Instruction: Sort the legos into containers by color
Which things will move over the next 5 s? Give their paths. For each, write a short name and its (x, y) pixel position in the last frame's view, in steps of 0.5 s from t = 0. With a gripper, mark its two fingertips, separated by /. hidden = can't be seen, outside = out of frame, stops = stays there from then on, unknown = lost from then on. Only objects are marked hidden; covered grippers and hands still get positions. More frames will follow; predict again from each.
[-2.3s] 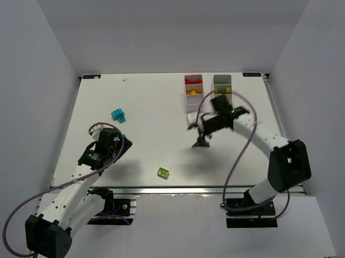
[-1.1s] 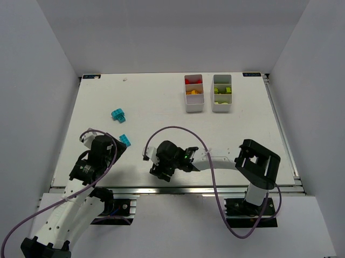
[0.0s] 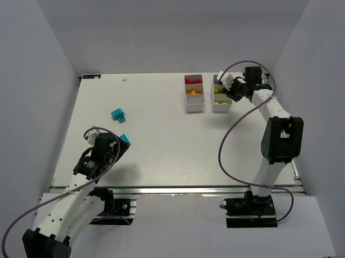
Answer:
long teal lego brick: (125, 141) (125, 141) (125, 141) hidden (125, 141) (125, 141) (125, 141) (147, 130) (180, 105) (195, 91) (197, 90)
robot's left gripper: (118, 153)/(127, 143) (119, 153)/(128, 143) (120, 153)/(129, 143) (120, 152)/(130, 143) (116, 143)/(129, 135) (118, 142)/(128, 137) (119, 143)/(127, 140) (142, 128)/(147, 126) (182, 96)/(186, 100) (192, 90)/(196, 95) (193, 88)/(196, 93)
robot's right gripper: (226, 96)/(229, 91) (225, 97)/(227, 91) (223, 99)/(225, 93) (221, 107)/(226, 93) (215, 98)/(215, 97) (211, 111)/(213, 106) (211, 111)/(213, 105) (213, 109)/(215, 104) (221, 106)/(224, 101) (224, 105)/(227, 100) (225, 105)/(229, 101)

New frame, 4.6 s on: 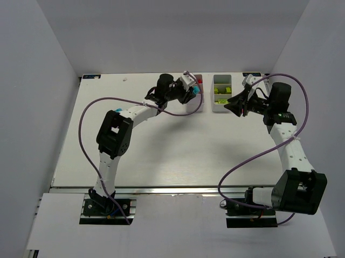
long teal lego brick: (196, 90) (197, 90) (196, 97) (196, 102) stops
rounded teal lego piece: (118, 113) (118, 113) (118, 113) (118, 113) (118, 113) (118, 113) (118, 114) (118, 114) (117, 114) (123, 111) (146, 104)
robot's left gripper: (192, 90)/(196, 95) (193, 89)/(196, 93) (194, 91)/(198, 97) (194, 90)/(198, 97) (152, 82)/(163, 82) (111, 119)/(124, 114) (109, 114)/(122, 117) (112, 108)/(123, 113) (114, 110)/(120, 113) (119, 109)/(124, 109) (164, 102)/(169, 104)
robot's right gripper: (224, 105)/(227, 100) (225, 105)/(229, 101) (226, 105)/(230, 100) (226, 105)/(230, 100) (224, 110)/(228, 105) (215, 119)/(219, 111) (214, 120)/(218, 113) (215, 117)/(218, 111) stops

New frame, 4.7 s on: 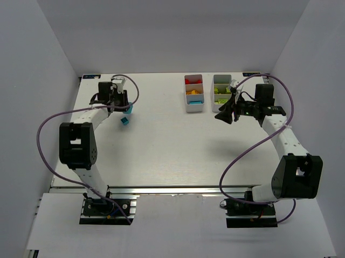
rounded teal lego piece: (128, 108) (158, 102) (189, 95) (198, 95) (198, 98) (196, 99) stops
robot's left gripper: (124, 106)/(130, 106) (177, 102)/(182, 104) (192, 92)/(196, 96) (193, 90)/(198, 94) (192, 91)/(198, 96) (192, 90)/(197, 94) (182, 85)/(189, 89) (128, 107)/(142, 105) (119, 122)/(134, 117) (118, 124)/(132, 119) (116, 124)/(131, 119)
robot's right gripper: (215, 116)/(219, 109) (216, 116)/(219, 109) (218, 114)/(218, 114) (218, 114)/(218, 114) (218, 114)/(218, 114) (218, 115)/(218, 115) (215, 115)/(215, 115) (199, 92)/(204, 90) (191, 92)/(202, 94) (192, 96)/(202, 99) (192, 96)/(200, 99)

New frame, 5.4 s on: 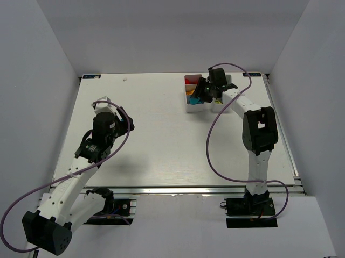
small teal lego brick: (125, 121) (125, 121) (125, 121) (125, 121) hidden hidden (131, 120) (161, 111) hidden hidden hidden
robot's left gripper: (116, 124)/(131, 119) (116, 124)/(131, 119) (116, 125)/(131, 120) (116, 126)/(131, 120) (118, 134)/(133, 127) (119, 125)/(131, 118) (121, 122)/(127, 119) (151, 110)/(156, 108) (194, 90)/(199, 89) (195, 95)/(201, 94) (195, 96)/(201, 95)
robot's right gripper: (192, 97)/(199, 99) (191, 96)/(197, 98) (192, 92)/(199, 93) (191, 93)/(201, 94) (195, 97)/(197, 94) (196, 107)/(199, 102) (204, 105)/(208, 100) (211, 102)/(215, 96) (217, 103)/(222, 98) (220, 105)/(225, 100) (221, 105)/(226, 100)

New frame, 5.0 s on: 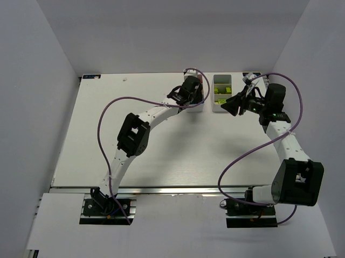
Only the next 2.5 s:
robot's left gripper: (195, 96)/(201, 95) (193, 96)/(202, 96) (192, 96)/(203, 96) (179, 82)/(196, 80) (151, 115)/(168, 115) (143, 118)/(160, 117)
robot's right gripper: (221, 105)/(226, 100) (221, 105)/(226, 100) (222, 105)/(227, 100) (222, 106)/(233, 97) (230, 106)/(244, 99) (238, 109)/(256, 105)

